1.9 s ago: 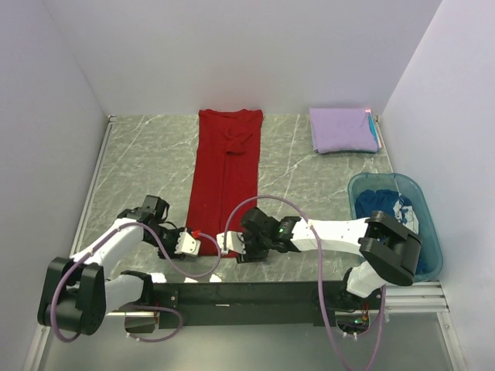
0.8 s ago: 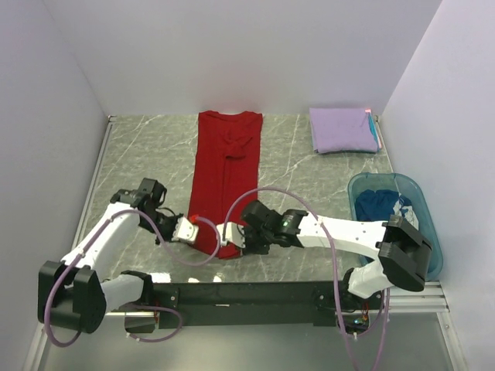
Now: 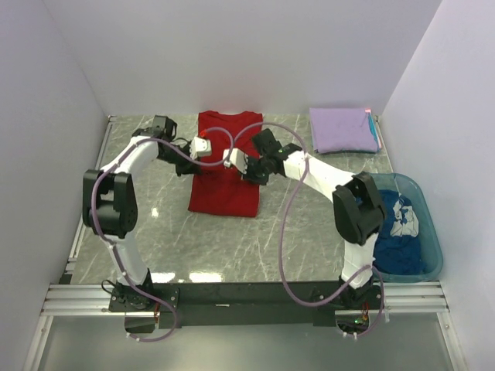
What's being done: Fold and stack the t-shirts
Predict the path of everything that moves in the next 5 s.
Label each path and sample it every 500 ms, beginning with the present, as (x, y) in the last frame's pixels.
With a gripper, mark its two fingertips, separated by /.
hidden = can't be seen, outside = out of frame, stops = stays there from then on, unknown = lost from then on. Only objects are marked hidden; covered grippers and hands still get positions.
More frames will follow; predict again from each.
robot's left gripper: (202, 173)/(202, 173) (200, 161)/(200, 161) (196, 153)/(199, 161) (191, 175)/(197, 180) (188, 201)/(195, 201) (194, 198)/(196, 198) (192, 207)/(192, 207) (186, 199)/(191, 201) (211, 168)/(213, 167) (191, 173)/(198, 172) (183, 202)/(186, 215)
robot's right gripper: (250, 182)/(250, 182) (248, 166)/(248, 166) (251, 166)/(255, 150) (252, 173)/(259, 165) (254, 201)/(263, 199) (252, 203)/(259, 203) (259, 208)/(259, 208) (258, 198)/(266, 196) (244, 176)/(244, 176) (247, 174)/(256, 174) (252, 223)/(256, 212)

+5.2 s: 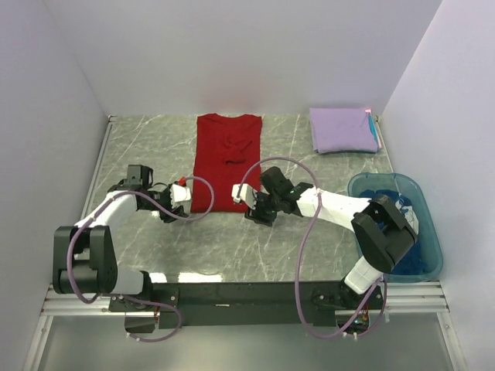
red t-shirt: (227, 165) (227, 165) (227, 165) (227, 160) (230, 184) (233, 199) (234, 202) (235, 221) (235, 235) stops
robot's left gripper: (187, 202)/(188, 215) (193, 202)/(192, 215) (197, 206)/(196, 210) (192, 196)/(192, 196) (190, 221)/(190, 221) (197, 187)/(197, 187) (203, 179)/(203, 179) (198, 212)/(199, 215) (220, 195)/(222, 205) (232, 208)/(233, 218) (236, 221)/(236, 221)
robot's right gripper: (255, 222)/(257, 210) (252, 212)/(252, 203) (253, 208)/(253, 207) (253, 193)/(253, 193) (265, 215)/(265, 215) (267, 189)/(267, 189) (260, 181)/(260, 181) (262, 220)/(264, 216) (246, 181)/(248, 180) (237, 185)/(238, 185) (236, 190)/(237, 190)

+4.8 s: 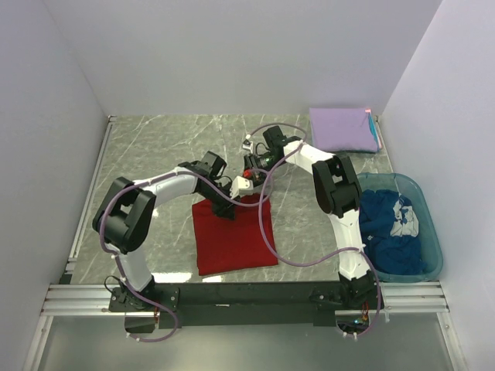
red t-shirt: (235, 235) (235, 235) (236, 232) (236, 227) (236, 224) stops
robot's left gripper: (235, 216)/(235, 219) (238, 220)/(238, 220) (237, 213)/(237, 213) (239, 198)/(239, 198) (238, 189)/(238, 189) (237, 188)/(237, 188) (232, 174)/(235, 186) (203, 164)/(210, 172) (203, 185)/(211, 186) (203, 190)/(211, 190) (203, 195)/(211, 195)
robot's right gripper: (239, 190)/(239, 191) (229, 197)/(229, 198) (230, 212)/(231, 212) (231, 213)/(231, 213) (231, 213)/(231, 213) (231, 213)/(232, 213) (233, 202)/(239, 201) (251, 180)/(261, 175) (258, 190)/(268, 187) (258, 193)/(267, 191) (259, 196)/(266, 194)

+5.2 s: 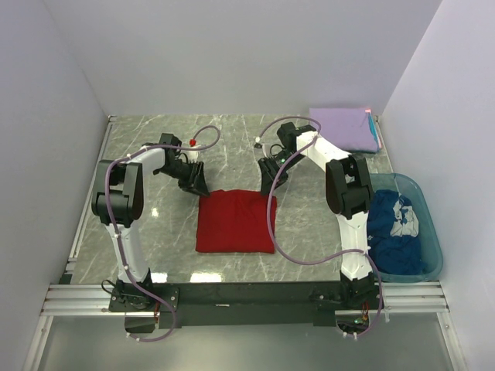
red t-shirt: (236, 221) (236, 221) (234, 217) (232, 215) (232, 215) (232, 215) (231, 215) (232, 212) (239, 207) (240, 204) (243, 196)
robot's left gripper: (205, 195)/(210, 195) (207, 193)/(207, 193) (203, 186)/(203, 186) (203, 184)/(205, 184) (203, 184)/(206, 184) (203, 186)/(207, 186) (204, 182)/(204, 182) (208, 176)/(208, 176) (209, 181)/(209, 181) (214, 167)/(214, 167) (213, 171)/(213, 171)
robot's right gripper: (261, 196)/(264, 195) (265, 192)/(265, 192) (278, 189)/(278, 189) (268, 184)/(276, 184) (258, 190)/(266, 190) (259, 191)/(266, 191) (264, 192)/(264, 192) (270, 194)/(270, 194) (275, 184)/(275, 184) (280, 181)/(280, 181) (281, 174)/(281, 174)

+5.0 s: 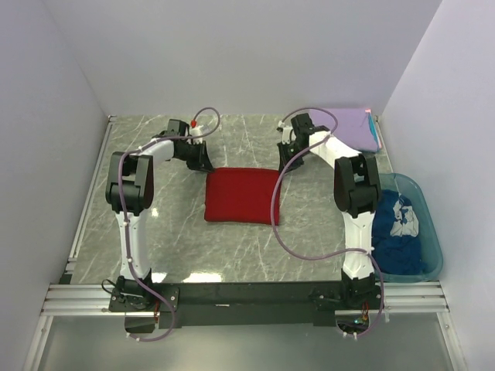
robot's left gripper: (213, 171)/(213, 171) (193, 163)/(202, 161) (231, 213)/(233, 211) (212, 214)/(216, 211) (228, 168)/(231, 165) (211, 172)/(215, 167) (228, 166)/(237, 180) (268, 211)/(270, 226) (279, 213)/(279, 220) (274, 214)/(274, 217) (273, 206)/(273, 206)
robot's right gripper: (281, 174)/(281, 174) (274, 166)/(287, 164) (246, 211)/(252, 214) (267, 207)/(274, 211) (253, 160)/(258, 162) (259, 163)/(267, 169) (277, 166)/(289, 171) (291, 178)/(303, 188) (295, 181)/(306, 193) (293, 179)/(303, 193) (282, 187)/(291, 200)

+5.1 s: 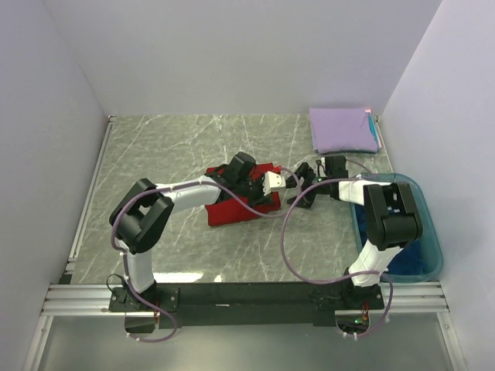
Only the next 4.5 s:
red t-shirt: (244, 194) (244, 192) (244, 192) (250, 184) (275, 146) (288, 135) (301, 123) (305, 114) (307, 108) (317, 107)
robot's left gripper: (273, 203)/(273, 203) (273, 199)/(273, 199) (273, 199)/(273, 199) (264, 190)/(266, 200) (228, 173)/(240, 191) (222, 179)/(236, 194) (222, 180)/(236, 194) (219, 181)/(233, 197) stops
robot's right gripper: (278, 187)/(287, 201) (268, 191)/(275, 204) (262, 182)/(266, 189) (265, 171)/(265, 171) (287, 129)/(287, 129) (305, 115)/(305, 115) (309, 105)/(309, 105) (311, 96)/(311, 96) (312, 92)/(312, 92) (327, 90)/(327, 90)

